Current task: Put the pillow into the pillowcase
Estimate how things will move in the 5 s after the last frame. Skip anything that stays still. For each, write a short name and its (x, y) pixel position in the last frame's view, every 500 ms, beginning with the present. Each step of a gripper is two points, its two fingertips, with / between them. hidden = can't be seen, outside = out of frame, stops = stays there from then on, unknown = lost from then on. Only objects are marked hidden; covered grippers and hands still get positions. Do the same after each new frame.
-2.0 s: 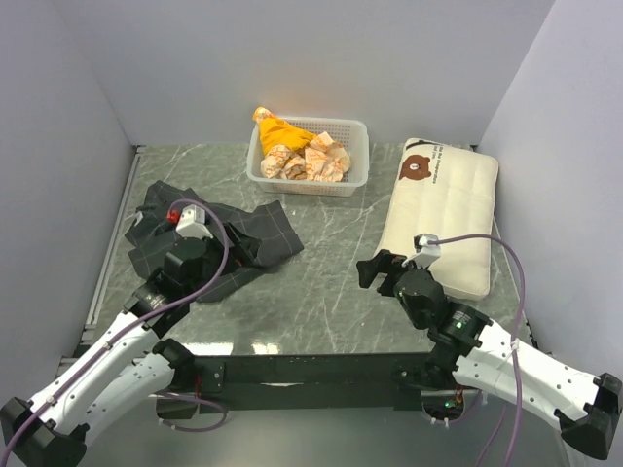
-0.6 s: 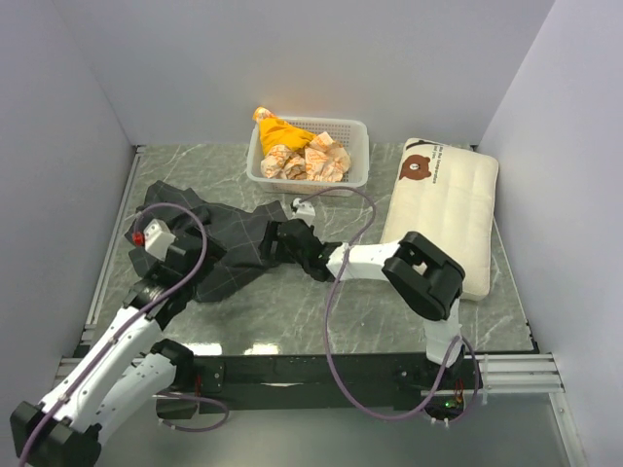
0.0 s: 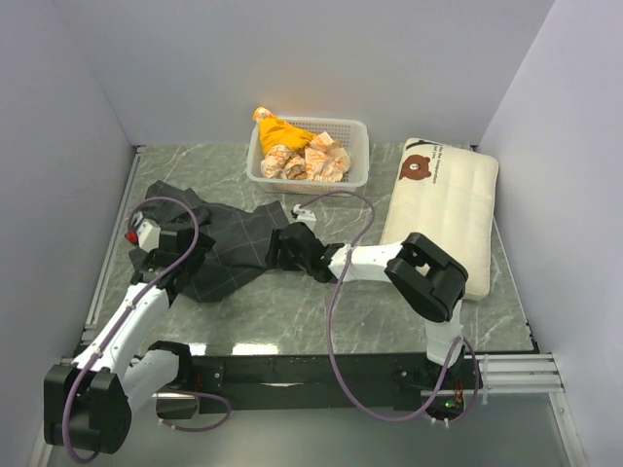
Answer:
dark checked pillowcase: (210, 241) (252, 249) (274, 251) (275, 251) (275, 251) (279, 250) (284, 248) (273, 227) (228, 174) (256, 231) (248, 237)
robot's left gripper: (190, 267)/(208, 240) (184, 266)/(200, 239) (189, 264)/(205, 238) (205, 251)/(209, 245) (204, 237)/(204, 237) (196, 250)/(209, 228) (215, 246)/(234, 228) (189, 202)/(189, 202) (85, 149)/(85, 149) (152, 247)/(159, 221) (186, 246)/(202, 224)
robot's right gripper: (267, 258)/(289, 259) (325, 252)/(325, 252) (294, 239)/(316, 238) (236, 252)/(260, 244) (230, 252)/(254, 244) (262, 255)/(262, 255) (278, 232)/(278, 232) (359, 185)/(359, 185) (398, 152)/(398, 152) (342, 283)/(361, 287) (328, 268)/(351, 270)

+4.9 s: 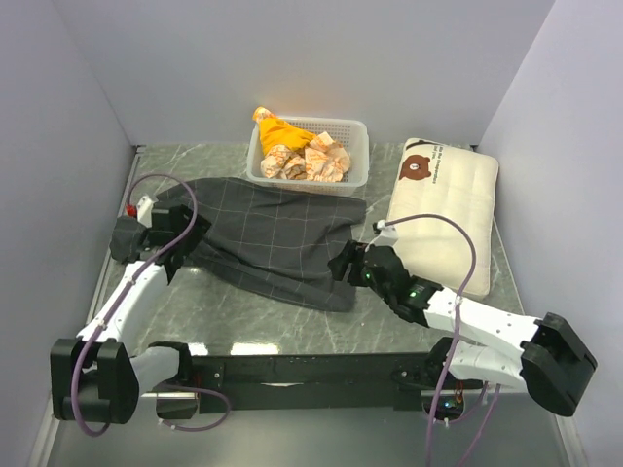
dark checked pillowcase: (248, 237) (248, 237) (248, 237) (247, 237) (249, 213) (295, 180) (284, 179) (259, 175) (242, 191) (197, 174) (218, 231)
robot's left gripper: (191, 240)/(205, 220) (223, 253)/(247, 236) (325, 282)/(355, 298) (329, 300)/(346, 315) (357, 190)/(357, 190) (304, 77)/(304, 77) (275, 61)/(275, 61) (137, 45)/(137, 45) (60, 77)/(60, 77) (40, 81)/(40, 81) (106, 168)/(123, 141)
robot's right gripper: (330, 262)/(352, 265) (340, 276)/(367, 281) (381, 253)/(406, 265) (381, 256)/(407, 268) (366, 260)/(391, 268) (309, 275)/(335, 274) (258, 265)/(284, 263) (306, 252)/(306, 252) (355, 198)/(355, 198) (314, 191)/(314, 191) (297, 269)/(326, 260)

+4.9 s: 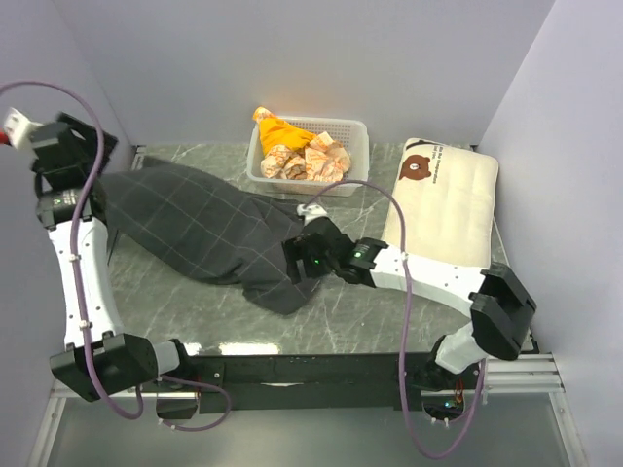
dark checked pillowcase: (216, 232) (229, 228) (229, 228) (219, 219) (219, 220) (217, 220) (217, 223) (225, 222) stops
robot's left gripper: (89, 160)/(105, 133) (237, 221)/(266, 211) (285, 265)/(313, 274) (289, 236)/(289, 236) (269, 210)/(269, 210) (250, 199)/(250, 199) (241, 200)/(241, 200) (225, 205)/(225, 205) (217, 213)/(219, 212) (242, 239)/(264, 232) (333, 252)/(361, 255)
robot's right gripper: (289, 271)/(318, 260) (332, 262)/(358, 268) (337, 252)/(360, 262) (328, 260)/(350, 270) (289, 251)/(309, 258) (289, 243)/(314, 249) (284, 220)/(308, 224) (295, 198)/(296, 198) (332, 185)/(334, 185) (335, 212)/(366, 213) (403, 211)/(434, 228)

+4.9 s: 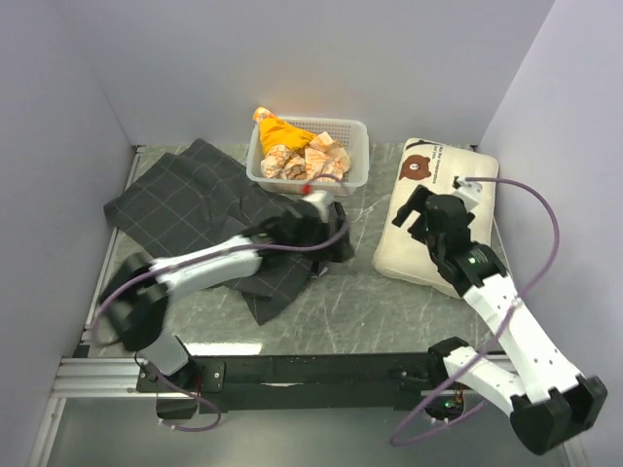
cream pillow with bear print: (439, 218) (439, 218) (414, 233) (359, 254) (346, 260) (338, 265) (366, 272) (408, 284) (419, 288) (419, 286) (425, 279)
robot's left gripper: (326, 251)/(354, 254) (367, 261)/(395, 262) (370, 263)/(370, 263) (291, 238)/(291, 238) (259, 254)/(259, 254) (254, 253)/(254, 253) (289, 246)/(289, 246) (328, 235)/(346, 233) (273, 243)/(302, 239) (268, 283)/(298, 284) (285, 286)/(285, 286)
robot's right gripper: (401, 210)/(433, 227) (408, 222)/(438, 239) (406, 223)/(437, 239) (392, 215)/(424, 226) (394, 203)/(423, 215) (397, 224)/(397, 224) (437, 243)/(438, 243) (407, 236)/(433, 249) (335, 283)/(366, 272) (340, 293)/(352, 286) (364, 259)/(364, 259)

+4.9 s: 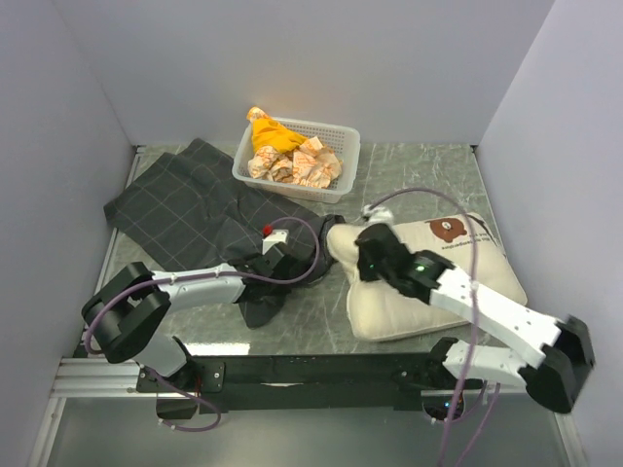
dark checked pillowcase: (224, 226) (224, 224) (223, 222) (219, 222) (215, 222) (218, 221) (216, 225) (216, 227) (216, 227) (215, 226) (213, 238)
cream pillow with bear print: (426, 278) (414, 282) (397, 284) (379, 277) (373, 267) (372, 261) stops
robot's left gripper: (283, 286)/(285, 286) (280, 256)/(280, 256) (280, 245)/(280, 245) (283, 263)/(283, 263) (281, 280)/(281, 280) (289, 291)/(297, 290) (264, 293)/(286, 292) (270, 312)/(288, 312) (281, 306)/(281, 306) (296, 301)/(296, 301) (315, 315)/(317, 316)
robot's right gripper: (360, 265)/(361, 265) (354, 275)/(355, 275) (327, 296)/(328, 295) (298, 261)/(300, 260) (302, 238)/(304, 238) (305, 227)/(306, 228) (292, 222)/(311, 233) (316, 238)/(340, 244) (304, 290)/(333, 278) (313, 261)/(313, 261) (304, 273)/(304, 273)

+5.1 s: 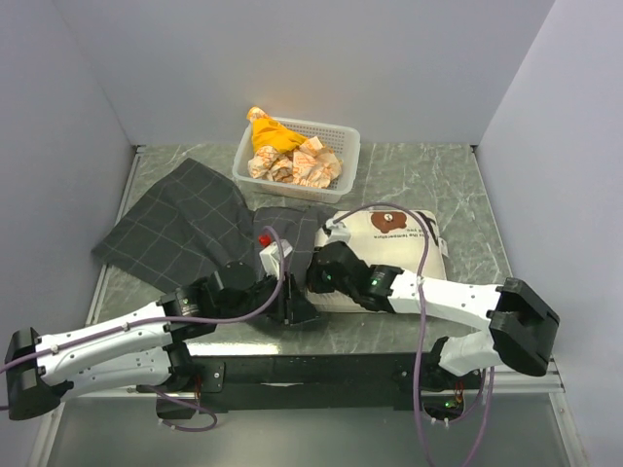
dark checked pillowcase: (212, 243) (215, 249) (216, 250) (217, 246) (220, 239) (220, 239) (220, 239) (218, 240) (209, 246) (206, 262) (231, 288)
cream pillow with bear print: (370, 261) (370, 261) (369, 262) (358, 264) (327, 276) (331, 276) (332, 276) (331, 276) (326, 275) (334, 272) (349, 298)
robot's left gripper: (316, 311)/(321, 313) (296, 241)/(323, 240) (297, 233)/(325, 242) (325, 226)/(325, 226) (332, 230)/(354, 236) (263, 267)/(288, 265) (243, 324)/(261, 315) (260, 320)/(260, 320) (313, 316)/(313, 316) (328, 302)/(328, 302) (314, 238)/(314, 238)
robot's right gripper: (304, 276)/(305, 276) (346, 236)/(376, 246) (401, 230)/(430, 246) (389, 254)/(389, 254) (371, 270)/(373, 271) (346, 275)/(372, 275) (312, 298)/(337, 283) (301, 311)/(323, 291) (306, 282)/(306, 282) (312, 266)/(329, 261) (342, 225)/(378, 221)

